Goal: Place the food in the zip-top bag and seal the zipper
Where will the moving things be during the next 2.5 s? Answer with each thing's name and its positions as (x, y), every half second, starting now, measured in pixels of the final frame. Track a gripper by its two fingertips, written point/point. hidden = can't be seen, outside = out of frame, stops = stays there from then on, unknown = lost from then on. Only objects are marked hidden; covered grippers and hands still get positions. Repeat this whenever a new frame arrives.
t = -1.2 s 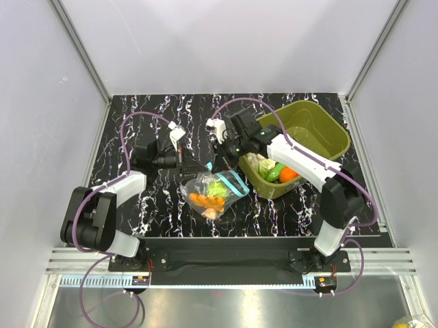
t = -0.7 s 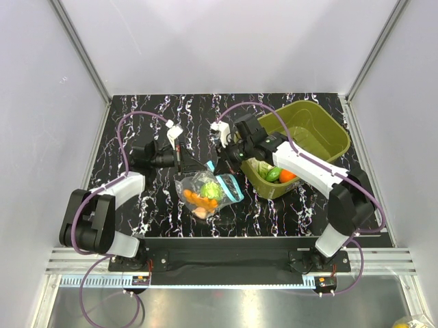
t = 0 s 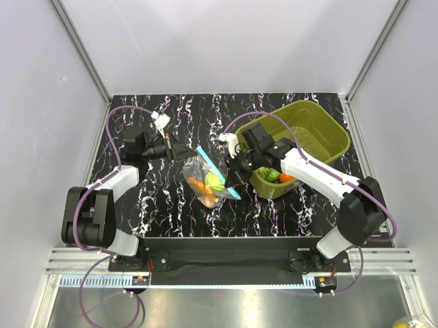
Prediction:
clear zip-top bag with blue zipper: (210, 180) (209, 177) (214, 176) (225, 170) (236, 164) (235, 165)
light green cabbage: (215, 181) (215, 178) (220, 177) (233, 173) (243, 169) (242, 169)
lumpy orange food piece: (201, 187) (202, 187) (208, 185) (219, 178) (228, 171) (228, 171)
pale garlic bulb: (207, 200) (208, 200) (216, 197) (226, 191) (232, 186) (231, 186)
olive green plastic bin: (294, 146) (294, 146) (294, 146) (297, 143) (300, 139) (300, 139)
white cauliflower: (261, 161) hidden hidden hidden (272, 150) (272, 150)
green cucumber: (275, 172) (275, 172) (275, 172) (281, 167) (287, 162) (287, 162)
round orange fruit: (288, 174) (288, 174) (288, 174) (293, 170) (300, 165) (300, 165)
robot's left gripper: (196, 152)/(196, 152) (194, 149)/(194, 149) (195, 148)/(195, 148) (213, 141)/(221, 146) (178, 126)/(192, 122) (165, 135)/(178, 126)
robot's right gripper: (227, 185)/(227, 185) (237, 192)/(237, 192) (240, 190)/(240, 190) (248, 191)/(263, 183) (257, 140)/(282, 138) (249, 118)/(275, 120)

